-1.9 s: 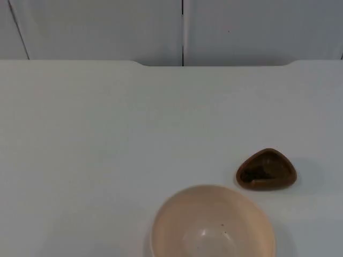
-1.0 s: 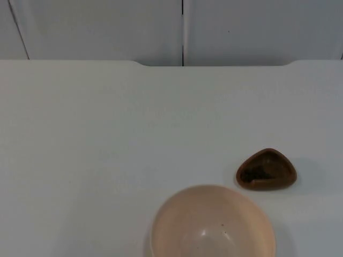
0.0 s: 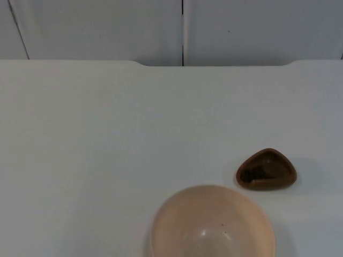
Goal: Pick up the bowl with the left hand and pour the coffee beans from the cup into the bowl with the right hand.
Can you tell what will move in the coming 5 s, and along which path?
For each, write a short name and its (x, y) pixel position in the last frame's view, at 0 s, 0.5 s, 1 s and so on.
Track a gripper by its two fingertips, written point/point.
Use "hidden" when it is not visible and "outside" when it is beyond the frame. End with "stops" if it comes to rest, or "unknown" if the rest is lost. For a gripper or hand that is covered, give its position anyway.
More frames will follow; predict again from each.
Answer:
peach plastic bowl: (213, 239) (213, 239) (213, 239) (213, 239) (213, 239) (213, 239) (213, 239) (213, 239) (210, 236) (194, 223) (161, 185)
robot's left gripper: outside outside outside (39, 132)/(97, 133) (78, 191)/(132, 196) (83, 194)/(136, 199) (108, 219)/(162, 223) (124, 221)/(172, 218) (129, 218)/(168, 215) (147, 217)/(149, 217) (127, 188)/(127, 188)

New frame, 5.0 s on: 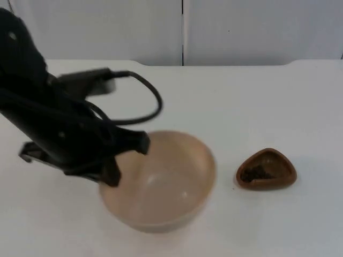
peach plastic bowl: (158, 181) (121, 171) (93, 165) (93, 164) (94, 162) (95, 159) stops
robot's left gripper: (121, 185)/(121, 185) (54, 157)/(55, 157) (48, 163)/(49, 163) (49, 162)/(49, 162) stops

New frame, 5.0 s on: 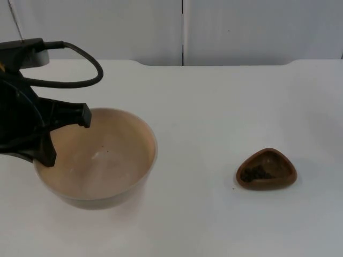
brown triangular cup: (266, 171) (266, 171) (266, 171) (266, 171) (266, 171) (267, 170) (268, 166) (266, 162) (266, 161) (267, 161) (271, 163)
coffee beans: (256, 174) (256, 174) (256, 174) (256, 174) (256, 174) (256, 175) (257, 169) (255, 164) (255, 164) (255, 164) (259, 165)
robot's right gripper: outside (323, 75)/outside (288, 113)/(329, 94) (274, 136)/(307, 117) (267, 151)/(295, 134) (266, 162)/(294, 148) (271, 160)/(285, 154) (275, 157)/(281, 155) (275, 157)/(280, 155) (276, 158)/(282, 156) (281, 160)/(286, 158)

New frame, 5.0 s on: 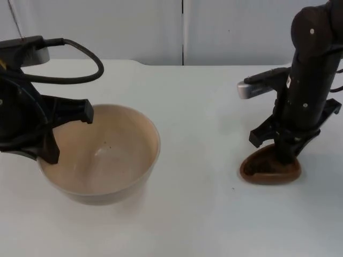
peach plastic bowl: (99, 154) (99, 152) (100, 150) (100, 149) (101, 148) (101, 148) (101, 148) (102, 148) stops
brown triangular cup: (271, 165) (274, 122) (240, 94) (206, 65) (167, 57) (143, 60) (136, 37) (130, 20) (123, 8) (115, 2) (108, 0)
coffee beans: (259, 168) (261, 124) (226, 97) (190, 70) (150, 65) (128, 72) (123, 52) (118, 39) (114, 30) (110, 27) (110, 123)
robot's left gripper: (53, 159)/(54, 159) (54, 157)/(55, 157) (56, 154)/(56, 154) (56, 153)/(57, 153) (56, 154)/(57, 153) (56, 154)/(57, 154) (57, 154)/(57, 154) (58, 154)/(59, 154) stops
robot's right gripper: (281, 161)/(286, 158) (286, 118)/(291, 116) (278, 46)/(283, 44) (224, 31)/(229, 28) (180, 45)/(185, 41) (153, 41)/(158, 35) (139, 10)/(142, 1) outside outside outside outside

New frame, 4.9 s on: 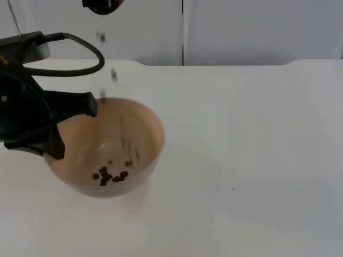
peach plastic bowl: (104, 147) (104, 147) (104, 147) (104, 147) (104, 147) (104, 147) (104, 147) (102, 149) (102, 152) (109, 162) (111, 170)
brown triangular cup: (108, 0) (107, 0) (108, 0) (122, 6) (142, 27) (150, 44) (158, 54) (187, 64) (234, 100) (246, 166) (257, 201)
coffee beans: (111, 110) (104, 176) (104, 176) (105, 176) (105, 176) (106, 176) (105, 176) (104, 178) (102, 181) (108, 188) (110, 195)
robot's left gripper: (60, 154)/(60, 154) (60, 154)/(60, 154) (60, 154)/(60, 154) (60, 154)/(60, 154) (60, 154)/(60, 154) (60, 154)/(60, 154) (60, 154)/(60, 154) (58, 159)/(58, 159) (57, 153)/(58, 153) (69, 162)/(70, 162) (71, 173)/(72, 173)
robot's right gripper: outside outside outside outside outside (164, 30)/(169, 24) (169, 39)/(174, 35) (193, 38)/(198, 35) (246, 99)/(251, 97) (256, 161)/(261, 159) (270, 195)/(275, 193)

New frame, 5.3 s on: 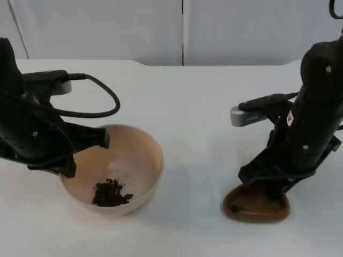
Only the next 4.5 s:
coffee beans: (110, 194) (111, 193) (116, 193) stops
robot's left gripper: (71, 172)/(72, 172) (61, 172)/(83, 170) (48, 136)/(91, 130) (9, 24)/(58, 8) outside outside outside stops
robot's right gripper: (270, 196)/(275, 194) (264, 196)/(280, 191) (256, 164)/(289, 155) (294, 44)/(333, 39) outside outside outside stops

